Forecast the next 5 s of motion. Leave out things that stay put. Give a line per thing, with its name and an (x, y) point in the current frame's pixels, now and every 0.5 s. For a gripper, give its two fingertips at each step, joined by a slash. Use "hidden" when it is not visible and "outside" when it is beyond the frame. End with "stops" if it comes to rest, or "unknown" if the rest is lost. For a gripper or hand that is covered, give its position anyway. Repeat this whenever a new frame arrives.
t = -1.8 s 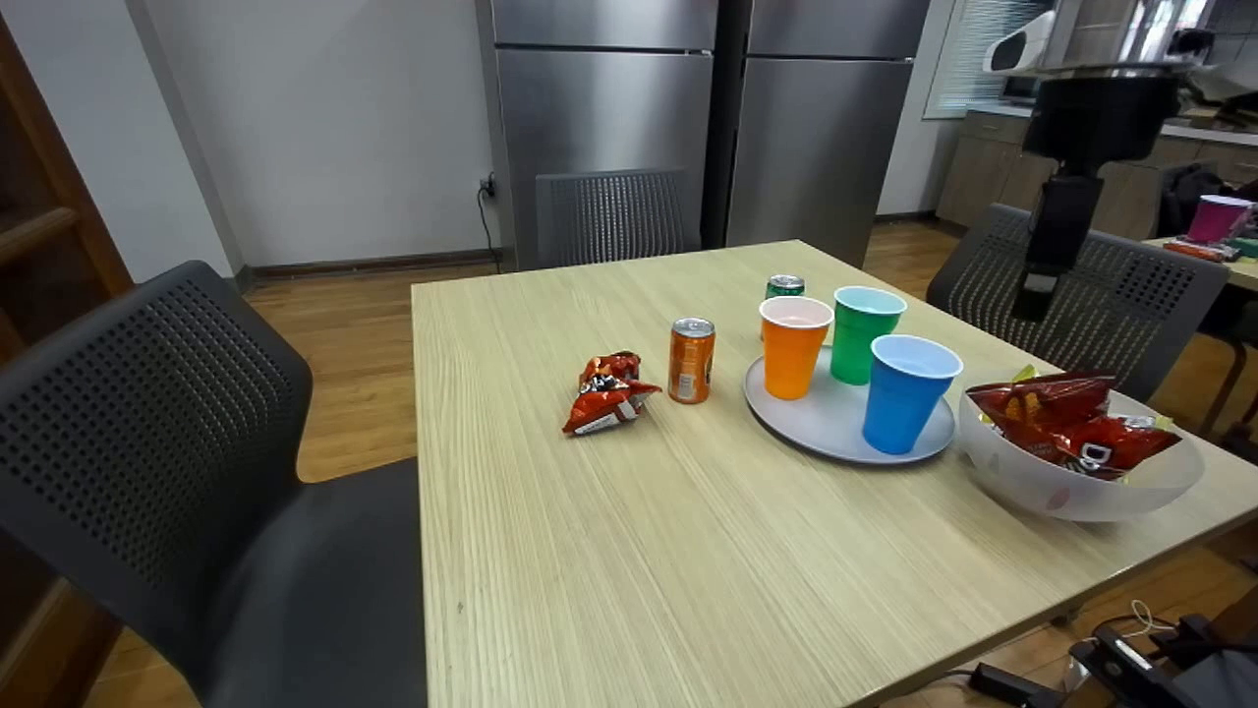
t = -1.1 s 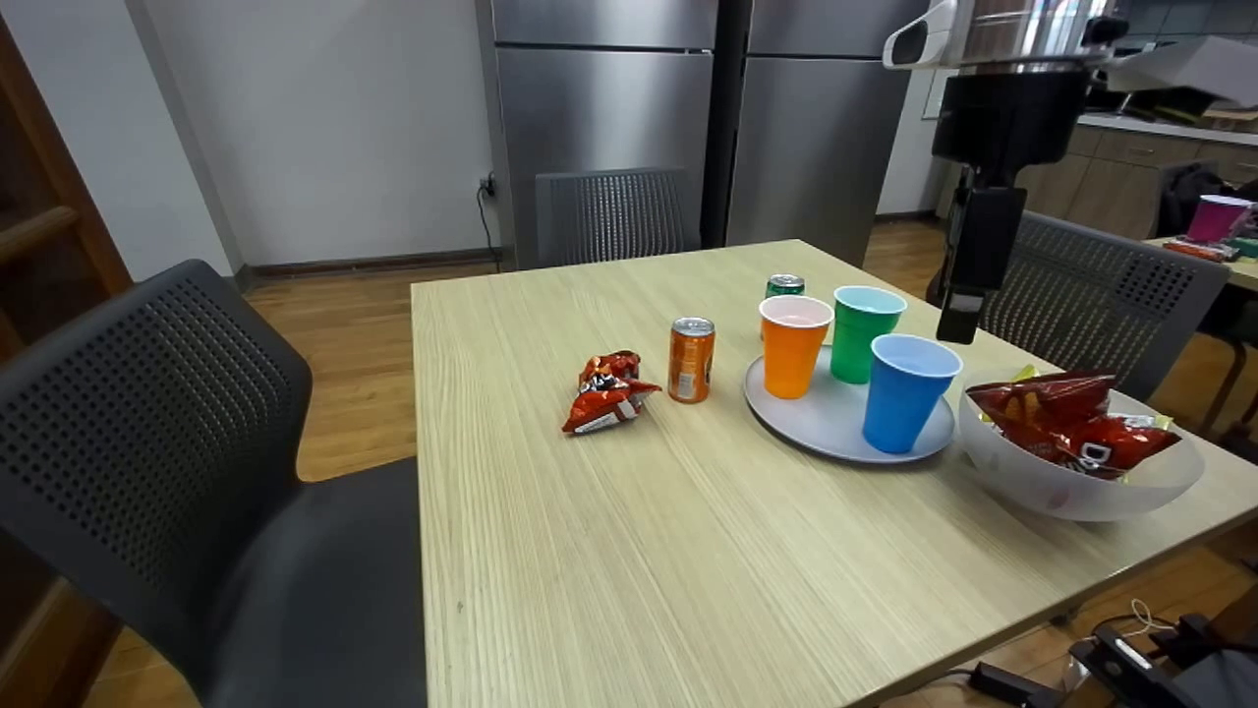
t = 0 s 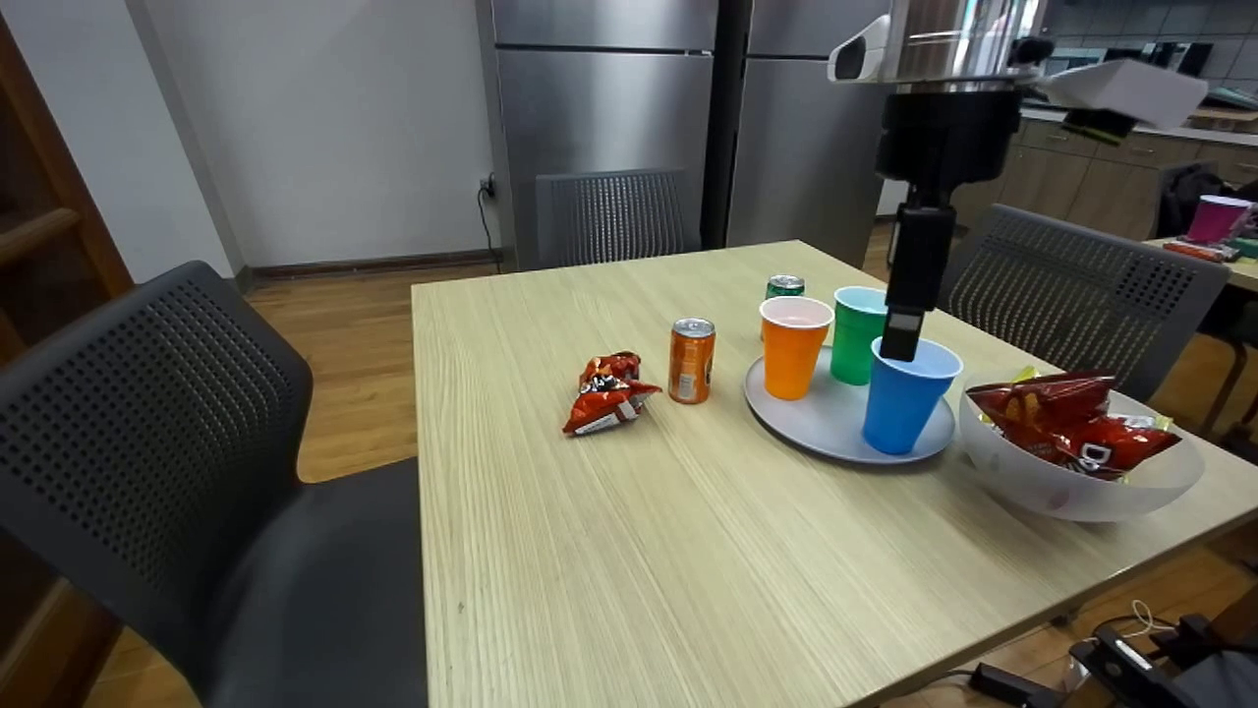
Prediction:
gripper: (899, 311)/(901, 355) (814, 310)/(802, 351) (738, 310)/(717, 346) (673, 322)/(643, 358) (635, 338)/(600, 374) (626, 341)/(591, 376) (629, 346)/(594, 381) (620, 356)/(583, 390) (605, 361)/(562, 391) (608, 363)/(561, 390) (613, 378)/(565, 404)

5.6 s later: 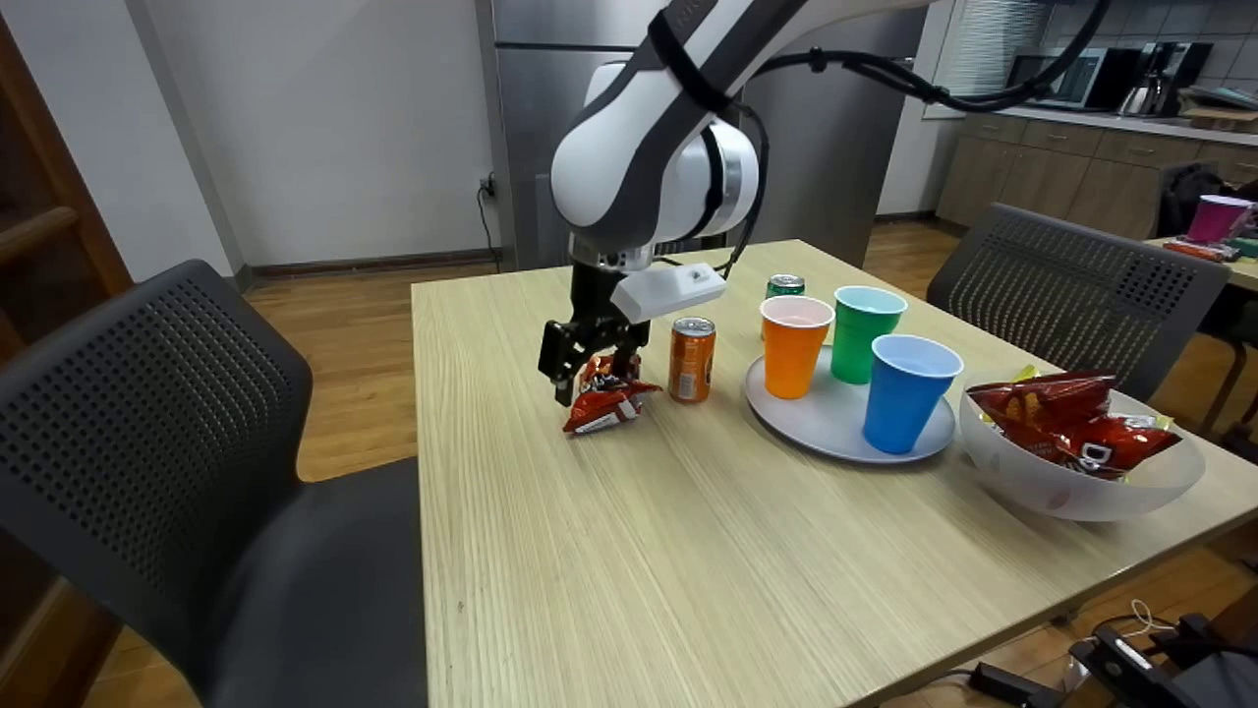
red snack bag: (609, 393) (609, 393) (605, 395) (604, 392) (583, 372) (573, 350) (607, 319) (644, 289) (727, 250) (832, 212) (949, 208)
gripper: (614, 379)/(565, 404) (615, 377)/(567, 402) (607, 389)/(584, 401) (595, 395)/(594, 395) (572, 380)/(571, 381) (559, 351)/(558, 351) (579, 319)/(578, 320) (635, 285)/(634, 285) (721, 248)/(720, 249) (826, 210)/(825, 210) (949, 208)/(948, 208)

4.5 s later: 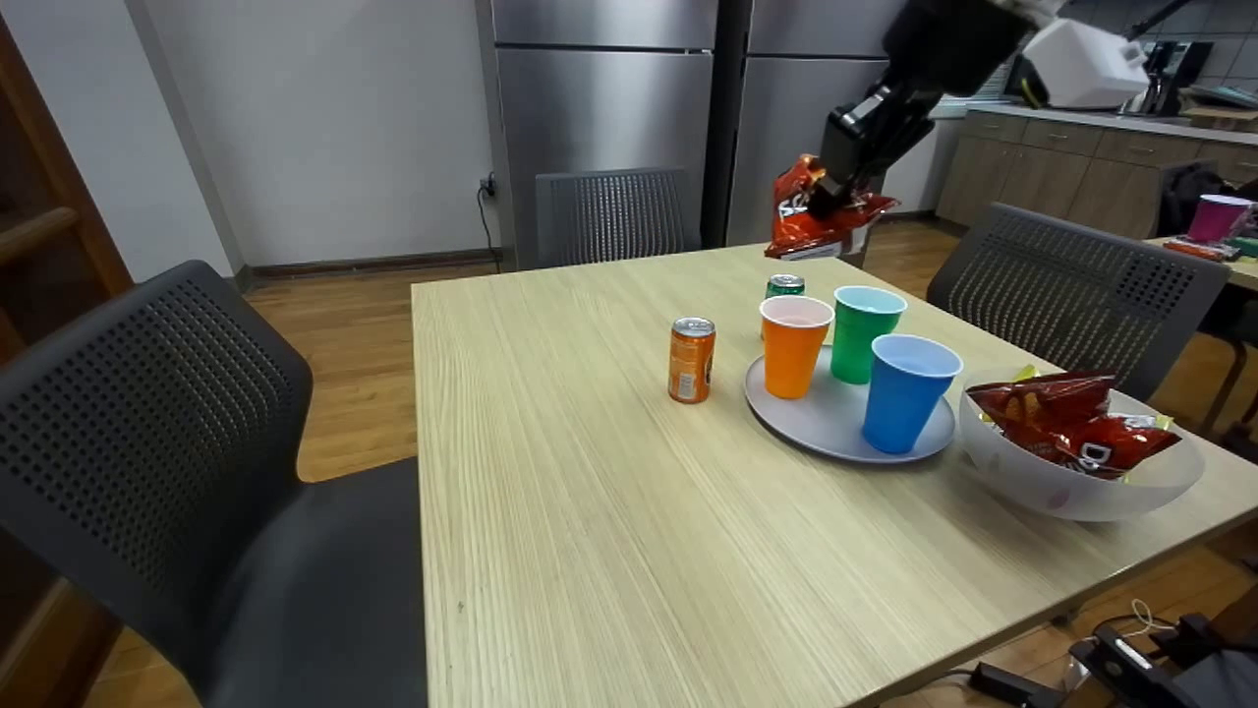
red snack bag: (824, 212) (944, 207) (1018, 216) (1067, 255) (1086, 322) (1094, 357) (1110, 374) (1123, 387) (1135, 396) (1144, 400) (1144, 400)
gripper: (817, 211)/(816, 212) (943, 207)/(942, 208) (1012, 213)/(1011, 213) (1064, 253)/(1063, 253) (1081, 316)/(1080, 316) (1092, 351)/(1090, 350) (1103, 366)/(1102, 366) (1111, 376)/(1110, 376) (1122, 383)/(1109, 379) (1151, 385)/(1097, 369) (1168, 382)/(1096, 360)

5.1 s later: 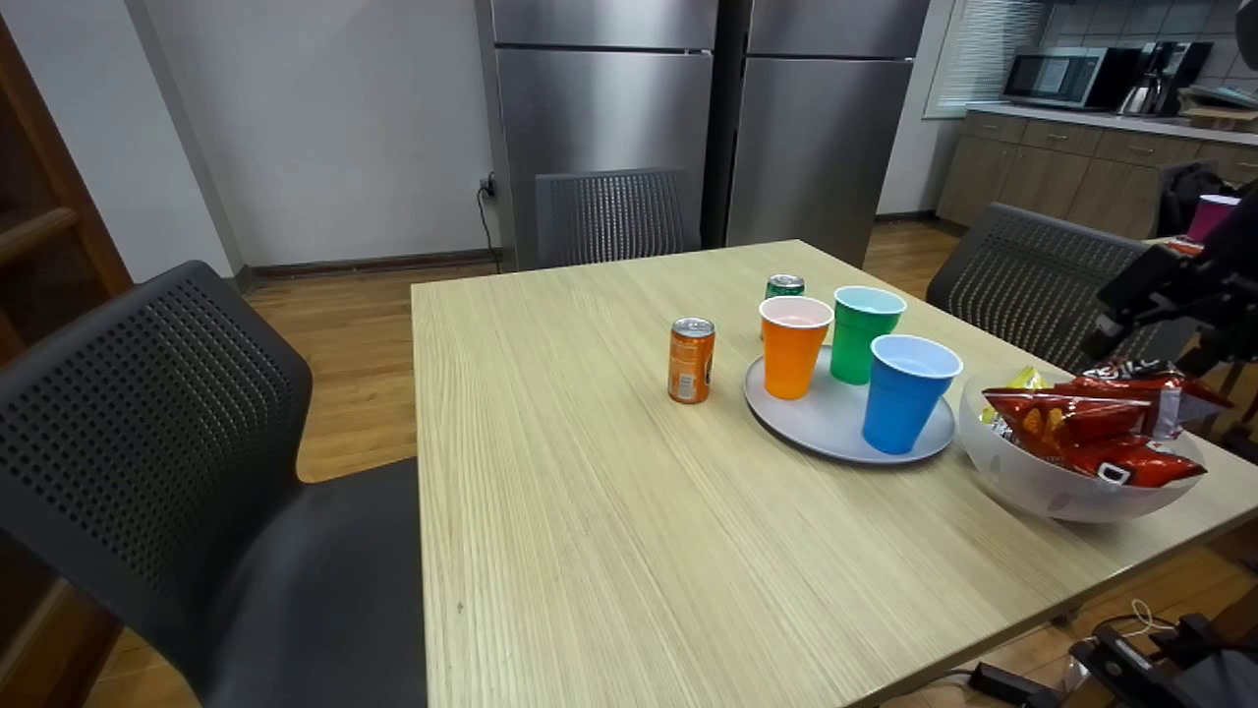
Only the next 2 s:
red snack bag: (1144, 399) (1131, 395) (1116, 389) stops
gripper: (1168, 381)/(1096, 360) (1163, 363)/(1094, 343) (1156, 318)/(1091, 307) (1131, 278)/(1071, 274) (1129, 274)/(1069, 271)

